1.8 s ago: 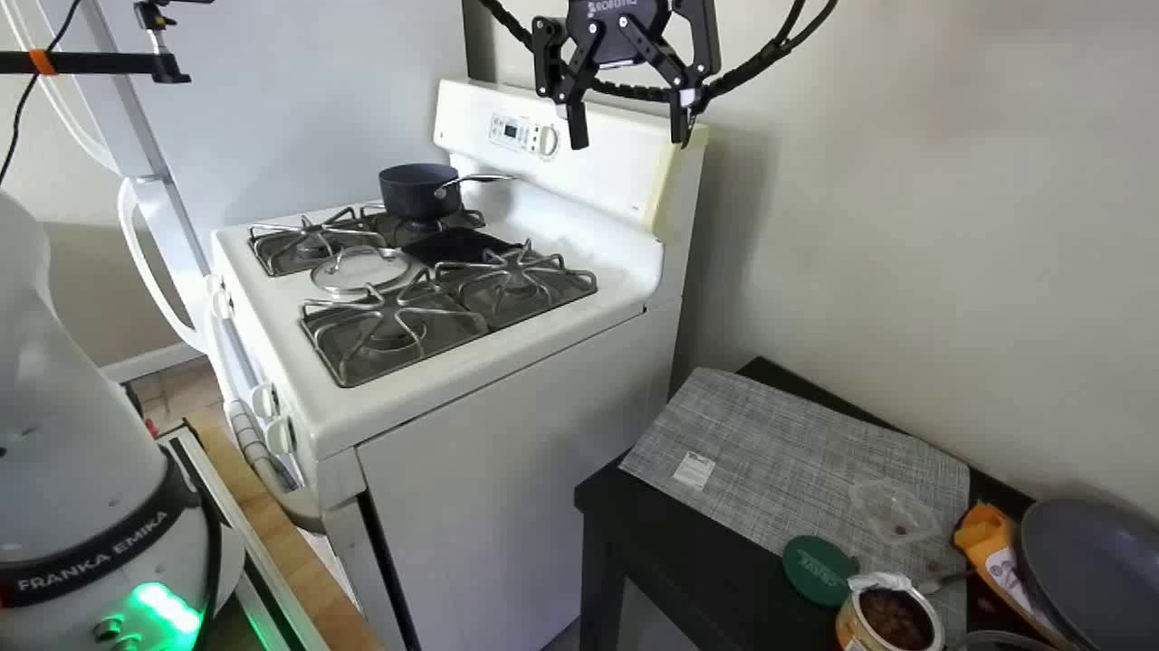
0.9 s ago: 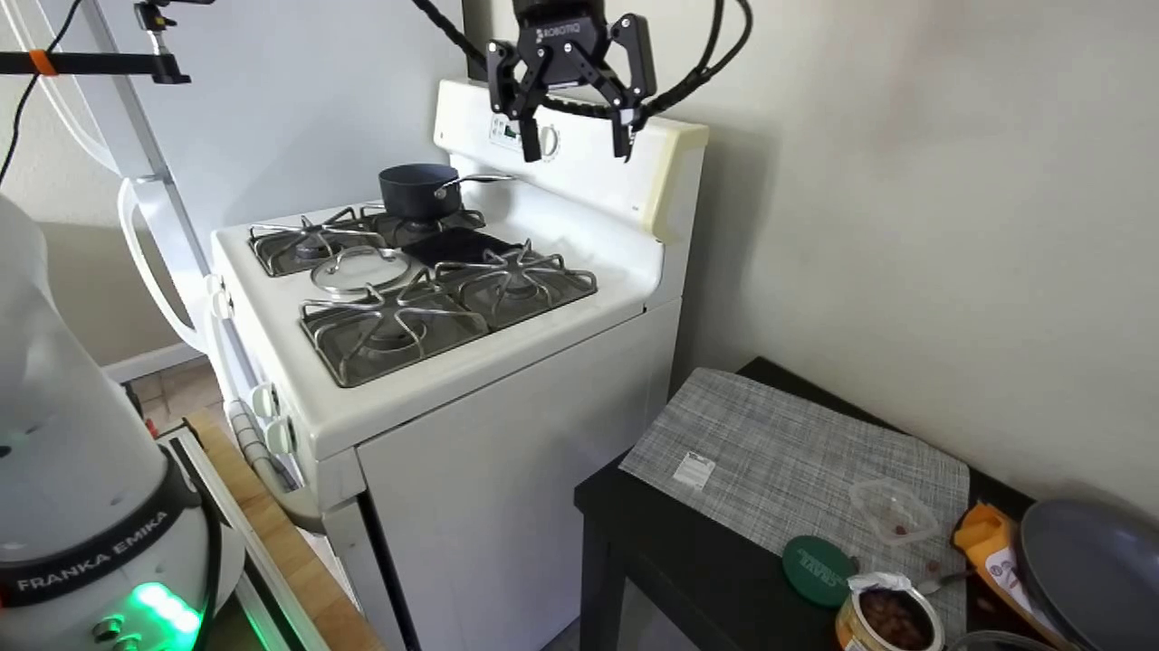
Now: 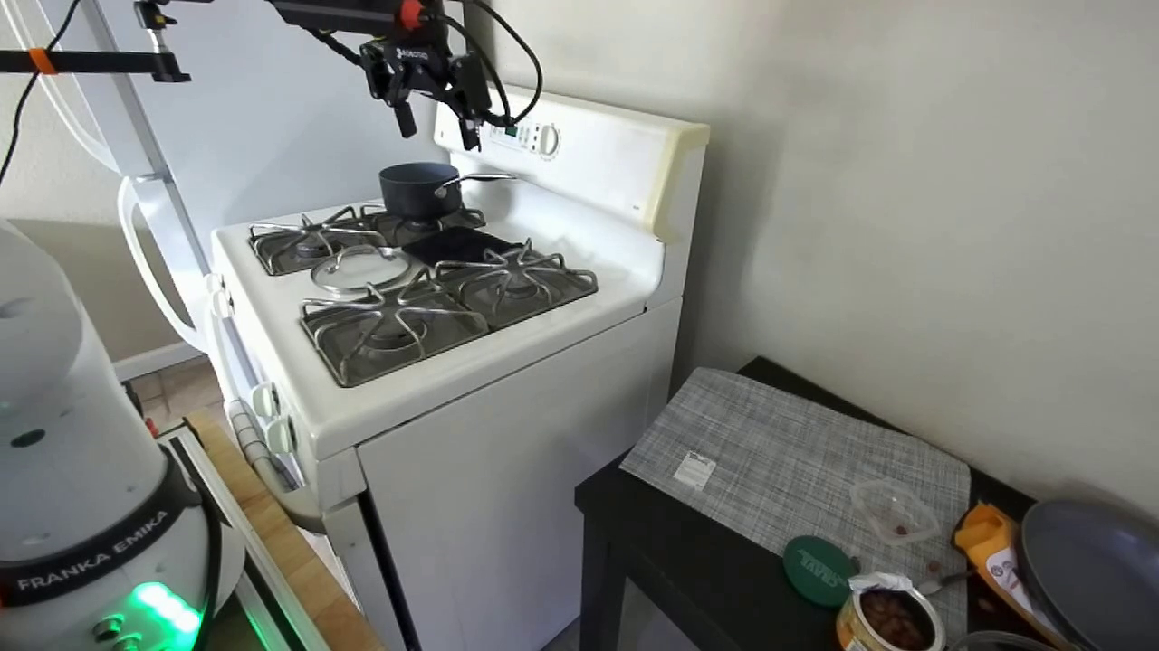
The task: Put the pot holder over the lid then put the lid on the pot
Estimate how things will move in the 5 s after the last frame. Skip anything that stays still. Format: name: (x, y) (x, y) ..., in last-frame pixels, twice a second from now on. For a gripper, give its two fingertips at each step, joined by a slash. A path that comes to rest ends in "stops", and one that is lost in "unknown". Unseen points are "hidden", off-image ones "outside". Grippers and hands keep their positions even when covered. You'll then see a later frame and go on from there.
gripper: (471, 149)/(414, 139) (491, 143)/(436, 136) (463, 164)/(411, 153) (436, 191)/(388, 180) (436, 201)/(389, 191) (438, 210)/(392, 200) (449, 230)/(406, 222) (464, 243)/(424, 236) (467, 250)/(430, 241) (468, 251)/(438, 243) (462, 247)/(453, 245)

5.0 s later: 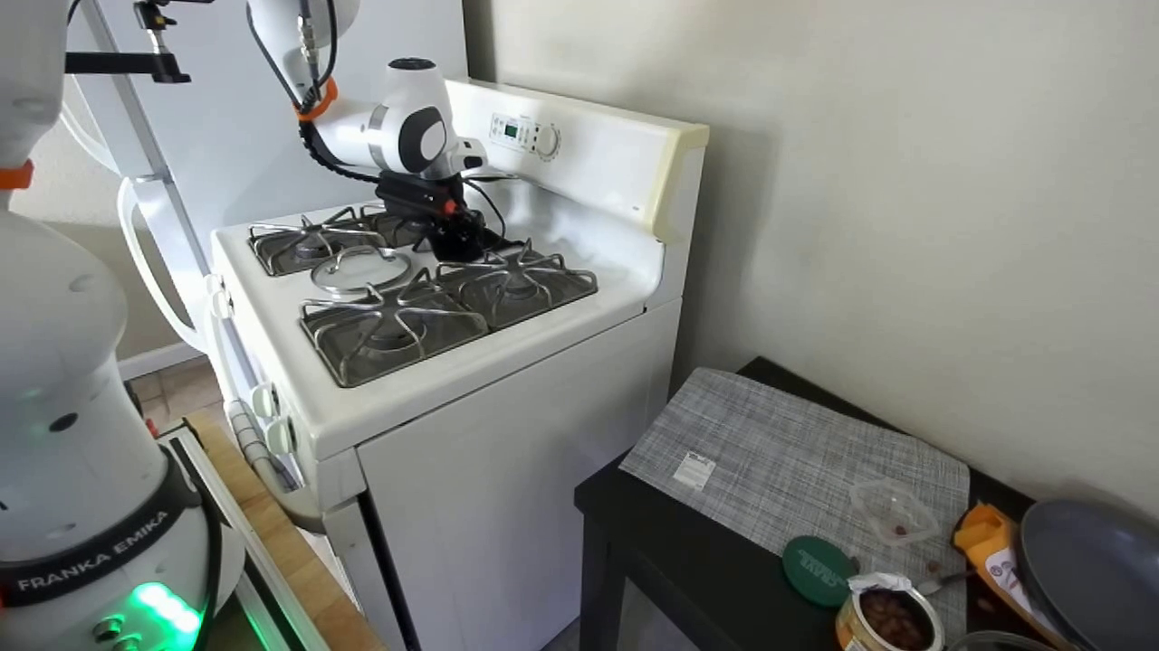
black pot holder: (464, 244) (458, 238) (429, 228) (398, 238) (368, 248) (356, 260) stops
gripper: (462, 247)/(453, 245) (454, 242)/(451, 241) (421, 228)/(418, 227) (379, 226)/(376, 224) (360, 241)/(356, 238) (353, 249)/(335, 239) (363, 250)/(322, 228) (370, 244)/(329, 221) (370, 243)/(329, 220) (369, 244)/(328, 222) (370, 252)/(330, 234)

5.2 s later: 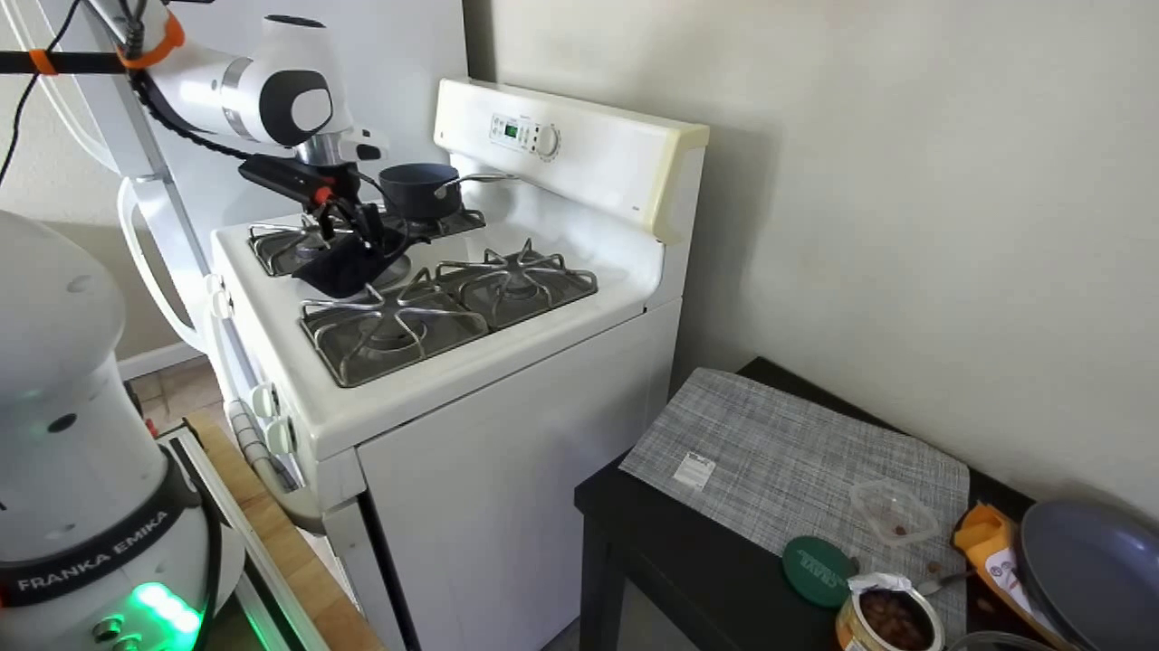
black pot holder: (353, 264) (353, 263) (357, 260) (364, 255) (368, 253) (367, 249) (366, 238) (366, 217) (364, 187) (365, 169) (373, 164)
glass lid with metal rim: (360, 271) (360, 271) (364, 271) (370, 269) (373, 268) (373, 264) (371, 252) (371, 231) (369, 203) (371, 184) (379, 178)
gripper: (370, 257)/(332, 242) (358, 262)/(324, 245) (368, 264)/(342, 247) (373, 261)/(365, 255) (375, 258)/(371, 256) (374, 257)/(370, 254) (374, 247)/(369, 244) (376, 222)/(371, 220) (369, 192)/(364, 189) (370, 176)/(365, 173) (378, 170)/(373, 167)

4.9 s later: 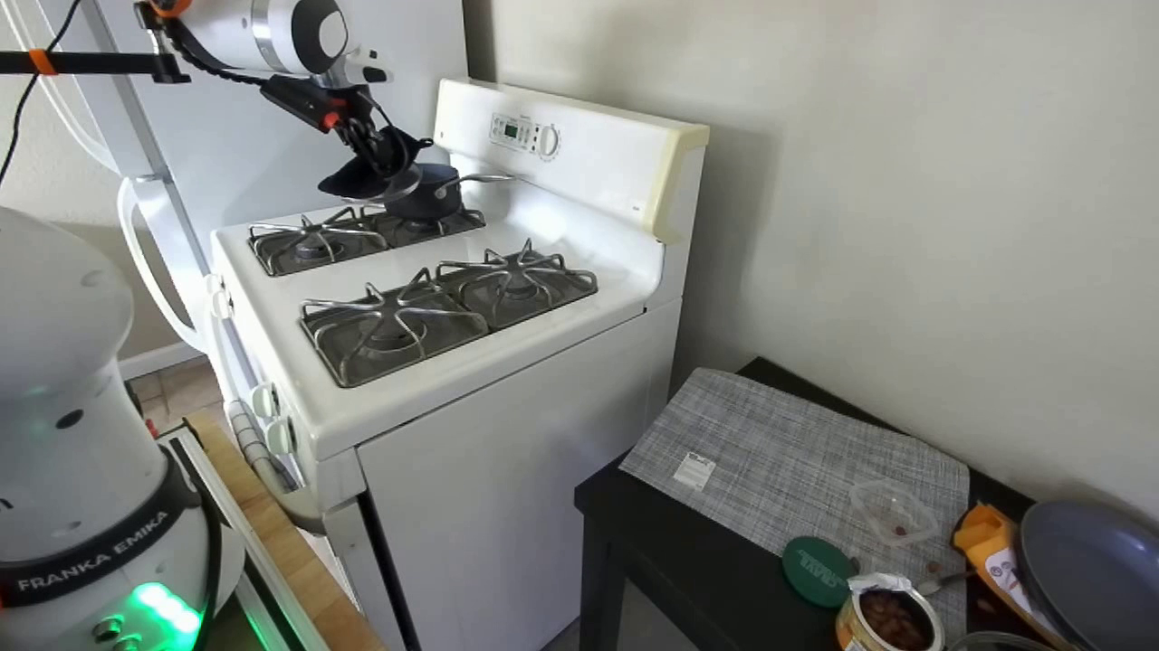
black pot holder: (371, 166) (388, 148) (394, 142) (405, 142) (412, 145) (418, 148) stops
glass lid with metal rim: (377, 181) (392, 163) (398, 156) (407, 157) (413, 160) stops
gripper: (376, 174)/(371, 171) (392, 152)/(387, 149) (398, 150)/(394, 147) (408, 150)/(403, 147) (421, 155)/(417, 153) stops

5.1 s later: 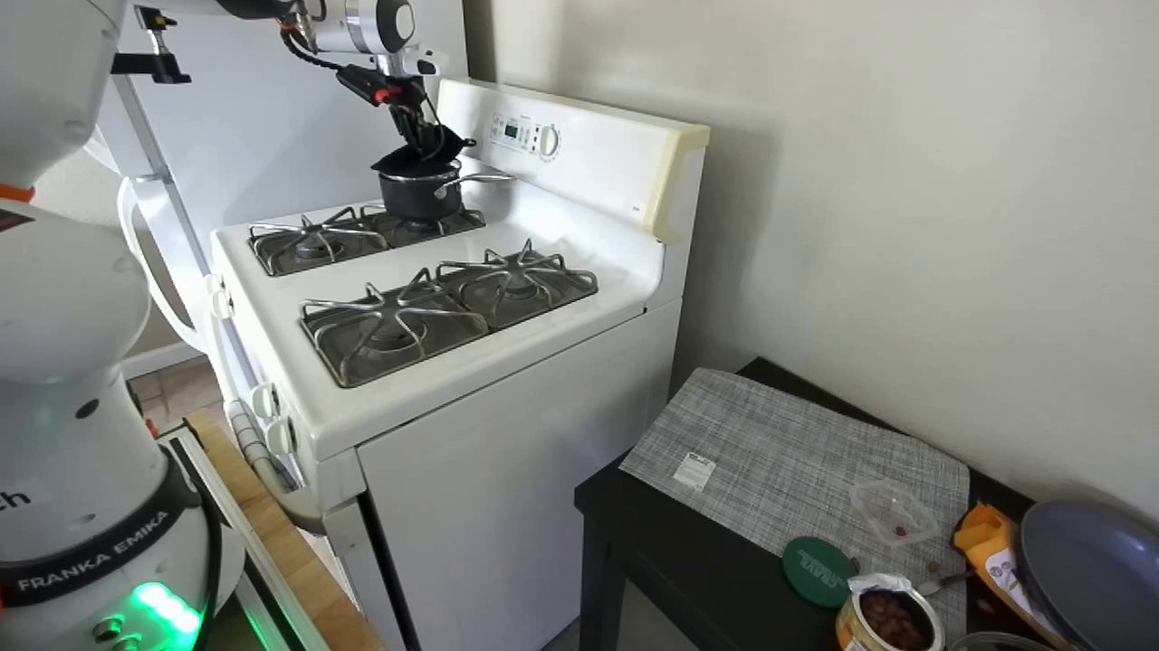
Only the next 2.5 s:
gripper: (423, 162)/(420, 160) (422, 163)/(419, 161) (420, 167)/(416, 164) (424, 168)/(411, 158) (426, 160)/(406, 146) (424, 129)/(401, 116)

